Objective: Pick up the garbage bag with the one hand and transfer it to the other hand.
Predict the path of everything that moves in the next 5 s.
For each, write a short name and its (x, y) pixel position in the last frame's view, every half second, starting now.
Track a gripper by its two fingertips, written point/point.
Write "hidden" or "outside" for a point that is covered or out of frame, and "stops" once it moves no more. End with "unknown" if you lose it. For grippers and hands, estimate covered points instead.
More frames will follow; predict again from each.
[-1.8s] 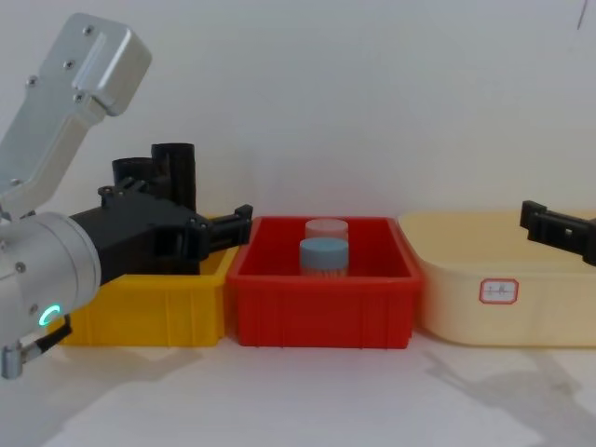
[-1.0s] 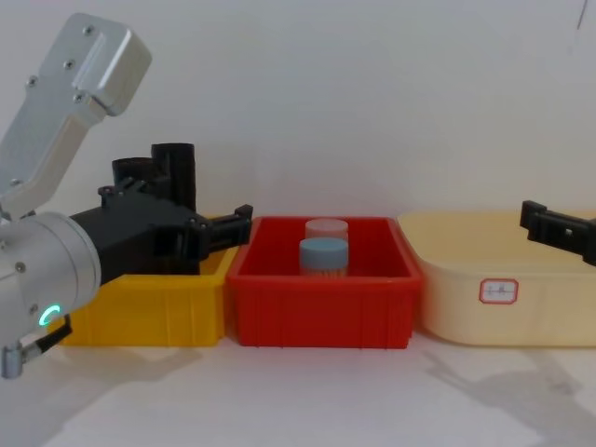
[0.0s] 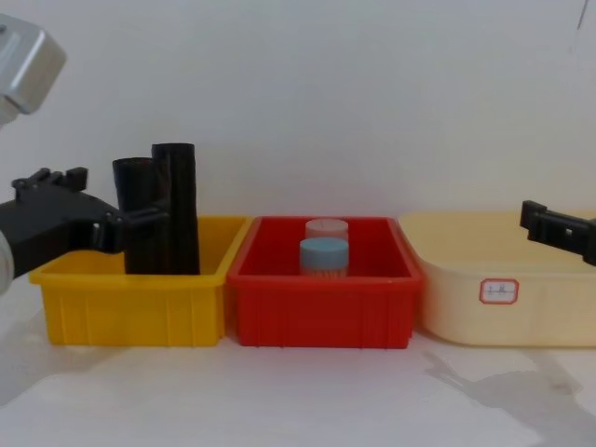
black garbage bag roll: (145, 238) (145, 238) (145, 238) (145, 238) (145, 238) (147, 222) (163, 192) (231, 149) (300, 107) (368, 84) (383, 103)
robot's left gripper: (86, 172)/(164, 204) (56, 168)/(133, 194) (70, 172)/(143, 193) (92, 175)/(161, 193) (114, 175)/(178, 190) (136, 173)/(172, 181) (139, 120)/(174, 127) (178, 17)/(214, 22) outside outside (360, 27)/(396, 16)

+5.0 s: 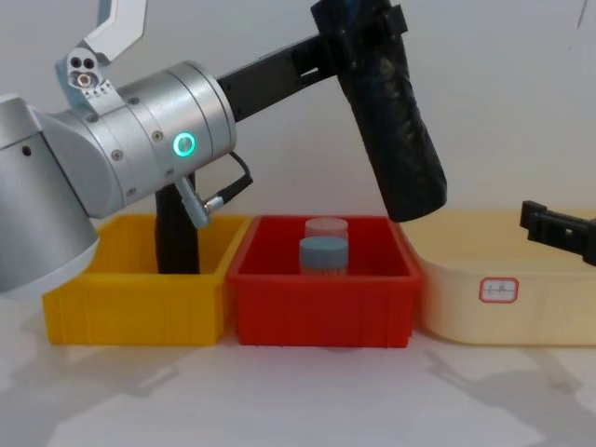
black garbage bag roll: (383, 103) (380, 113) (380, 114) (379, 114) (379, 115) (379, 115) (378, 113) (384, 104) (428, 97) (503, 128) (553, 221)
robot's left gripper: (360, 27)/(396, 16) (357, 39)/(393, 27) (357, 42)/(392, 31) (356, 43)/(392, 31) (356, 43)/(391, 31) (356, 43)/(392, 31) (356, 43)/(391, 31) (354, 44)/(395, 30) (341, 48)/(409, 26) stops
robot's right gripper: (523, 213)/outside (511, 208)/(594, 191) (450, 191)/(524, 164) (393, 184)/(460, 152) (388, 184)/(451, 155) (373, 185)/(432, 159) (362, 182)/(407, 163) (370, 171)/(404, 157) (407, 149)/(440, 139) (497, 140)/(530, 132) (589, 158)/outside

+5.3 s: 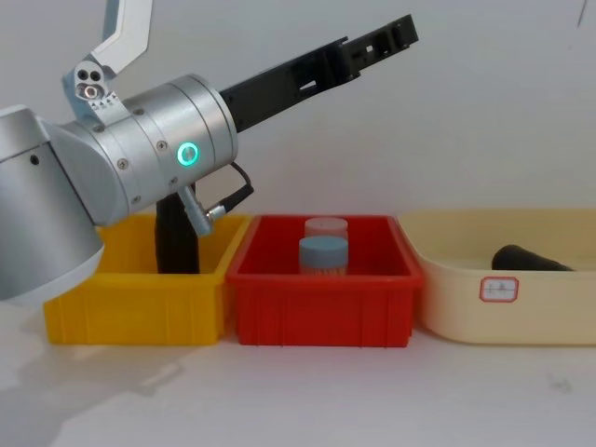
toothpick jar with blue lid: (324, 278) (324, 278) (324, 278) (324, 278) (324, 278) (324, 278) (324, 278) (324, 278) (325, 277) (325, 264) (324, 233)
robot's left gripper: (340, 48)/(409, 26) (303, 40)/(372, 19) (211, 36)/(280, 18) (96, 42)/(169, 30) (16, 49)/(94, 40) outside/(72, 42) outside/(65, 43) stops
robot's right gripper: outside (590, 159)/outside (496, 138)/(552, 118) (390, 138)/(439, 117) (330, 171)/(376, 148) (311, 213)/(356, 187) (298, 233)/(340, 207) (299, 245)/(339, 219) (305, 257)/(344, 230) (308, 257)/(335, 238) (303, 221)/(330, 206)

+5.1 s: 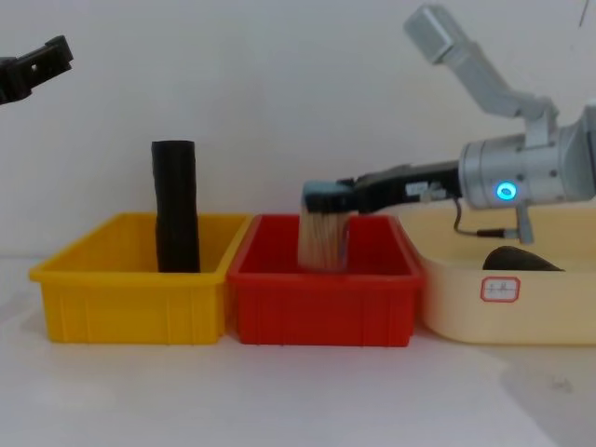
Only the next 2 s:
toothpick jar with blue lid: (324, 226) (388, 151) (416, 195) (444, 239) (467, 274)
robot's right gripper: (307, 205)/(335, 190) (383, 123)/(414, 113) (473, 155)/(505, 143) (482, 210)/(524, 193) (476, 172)/(525, 155)

